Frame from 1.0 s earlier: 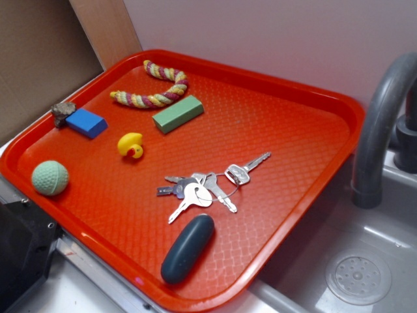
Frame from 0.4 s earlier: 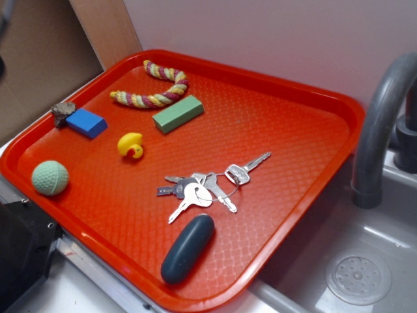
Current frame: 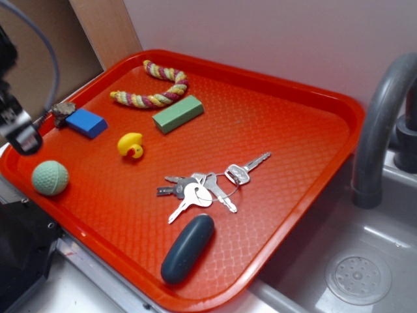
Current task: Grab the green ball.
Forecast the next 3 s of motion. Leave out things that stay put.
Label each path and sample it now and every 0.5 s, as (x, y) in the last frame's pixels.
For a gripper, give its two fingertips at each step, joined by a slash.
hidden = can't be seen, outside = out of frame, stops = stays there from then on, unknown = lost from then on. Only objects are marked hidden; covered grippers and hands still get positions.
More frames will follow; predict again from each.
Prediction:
green dimpled ball: (50, 178) (49, 179) (47, 180) (45, 177) (44, 171) (50, 95) (57, 19)
robot's right gripper: (12, 114)/(36, 135) (51, 161)/(73, 185) (42, 172)/(59, 192) (42, 171)/(55, 185) (42, 161)/(54, 173) (58, 66)/(73, 76) (52, 8)/(68, 14)

